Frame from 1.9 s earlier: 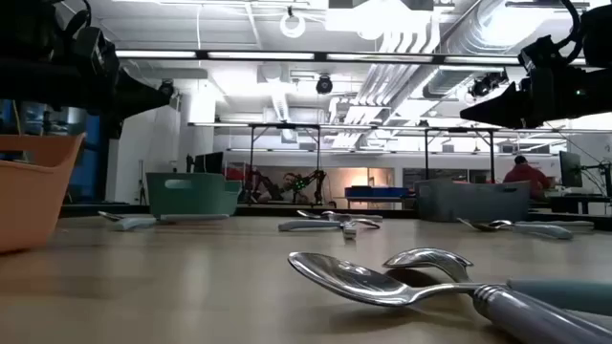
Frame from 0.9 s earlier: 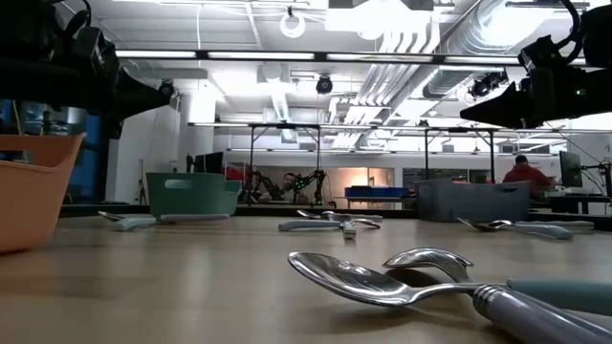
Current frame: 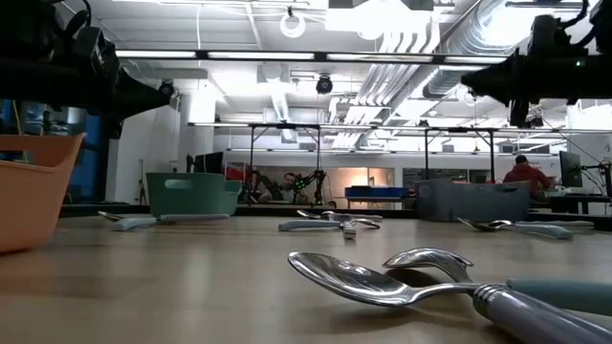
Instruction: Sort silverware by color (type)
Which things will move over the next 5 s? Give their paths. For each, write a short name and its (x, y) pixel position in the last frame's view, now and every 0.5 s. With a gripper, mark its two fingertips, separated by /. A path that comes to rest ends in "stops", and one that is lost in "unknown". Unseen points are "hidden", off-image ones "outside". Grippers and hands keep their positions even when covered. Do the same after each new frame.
fork with pale green handle: (527, 225) (527, 225) (527, 225) (527, 225) (527, 225) (527, 225) (527, 225) (529, 225) (515, 214) (419, 170) (280, 121)
robot's right gripper: (462, 77)/(462, 77) (458, 74)/(458, 74) (447, 106)/(446, 108) (438, 109)/(435, 116) (467, 173)/(465, 176) (486, 208)/(480, 206) (506, 232)/(497, 229) (501, 233)/(500, 232) (490, 218)/(490, 218) (397, 168)/(397, 168) (253, 95)/(253, 95)

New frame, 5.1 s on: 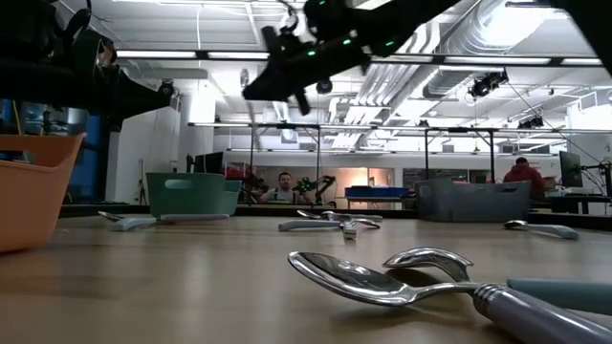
fork with pale green handle: (251, 111) (220, 141) (218, 159) (213, 178) (211, 183) hidden hidden hidden hidden hidden hidden
robot's left gripper: (169, 102)/(169, 102) (169, 102)/(169, 102) (169, 102)/(169, 102) (169, 103)/(169, 102) (169, 102)/(169, 102) (169, 103)/(169, 102) (169, 102)/(169, 102) (170, 108)/(170, 107) (170, 108)/(170, 108) (168, 121)/(168, 121) (179, 140)/(179, 140)
robot's right gripper: (241, 94)/(241, 94) (212, 132)/(212, 132) (215, 144)/(215, 144) (210, 168)/(210, 168) (211, 170)/(211, 170) (208, 168)/(213, 173) (211, 133)/(211, 133) (215, 129)/(215, 129) (303, 109)/(303, 109) (349, 118)/(349, 118) (349, 121)/(349, 121)

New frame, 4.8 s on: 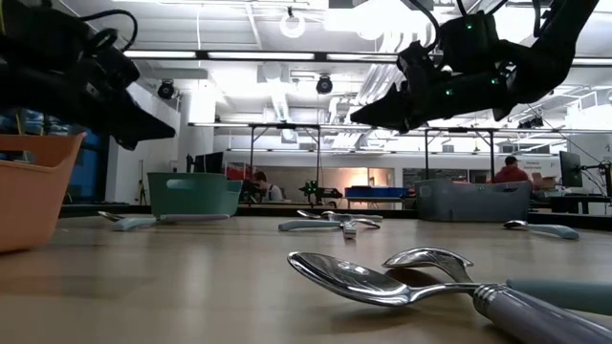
utensil with lavender-gray handle: (164, 217) (164, 217) (164, 217) (164, 217) (164, 217) (164, 217) (165, 197) (147, 133) (117, 78) hidden hidden
robot's left gripper: (174, 134)/(174, 134) (190, 150)/(189, 148) (207, 186)/(206, 186) (211, 205)/(211, 206) (201, 218)/(199, 220) (196, 221)/(195, 221) (204, 205)/(203, 205) (202, 143)/(201, 140) (95, 54)/(85, 46) outside outside
robot's right gripper: (349, 118)/(349, 118) (349, 122)/(349, 122) (351, 128)/(351, 128) (351, 131)/(351, 131) (352, 132)/(352, 132) (351, 129)/(351, 129) (351, 130)/(351, 130) (352, 133)/(352, 133) (352, 130)/(352, 130) (354, 128)/(354, 128) (359, 125)/(359, 125)

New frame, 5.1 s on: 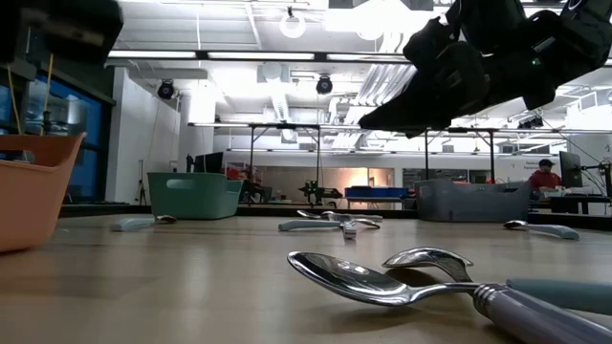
robot's left gripper: outside outside outside outside outside outside outside outside (52, 148)/(51, 148) (179, 109)/(179, 109) (226, 148)/(226, 148)
robot's right gripper: (359, 124)/(359, 124) (362, 126)/(362, 126) (362, 127)/(362, 127) (365, 133)/(365, 133) (365, 133)/(365, 133) (366, 135)/(366, 135) (366, 135)/(366, 135) (366, 135)/(366, 135) (366, 136)/(366, 136) (363, 140)/(363, 140) (350, 143)/(350, 143)

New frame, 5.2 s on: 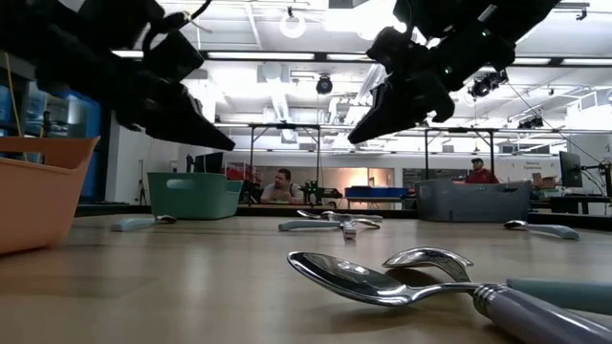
utensil with blue-gray handle: (327, 225) (327, 225) (327, 225) (327, 225) (326, 216) (322, 193) (345, 147) (435, 156) (467, 186) (469, 194) hidden
robot's left gripper: (233, 146)/(233, 146) (239, 148)/(239, 148) (241, 137)/(241, 137) (240, 141)/(240, 141) (241, 142)/(241, 142) (239, 144)/(239, 144) stops
robot's right gripper: (349, 142)/(349, 142) (330, 140)/(329, 139) (311, 156)/(308, 157) (325, 211)/(317, 208) (321, 231)/(316, 228) (313, 221)/(312, 221) (345, 145)/(345, 145) (433, 158)/(433, 157) (450, 188)/(450, 188) (448, 201)/(448, 201) (448, 203)/(448, 203)

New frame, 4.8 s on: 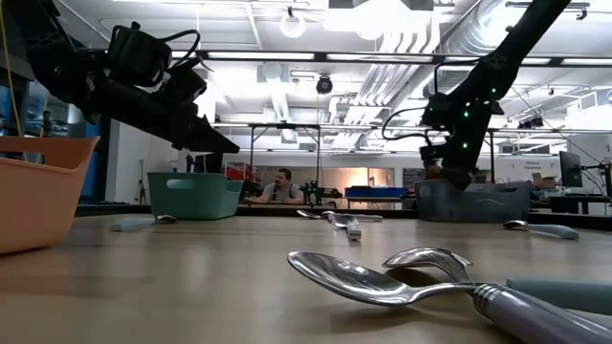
robot's right gripper: (448, 203)/(448, 203) (448, 204)/(448, 203) (451, 204)/(451, 203) (448, 196)/(449, 194) (436, 165)/(437, 165) (414, 157)/(414, 157) (403, 140)/(403, 140) (411, 132)/(411, 132) (417, 140)/(417, 140) (431, 151)/(431, 151) (474, 146)/(474, 146)

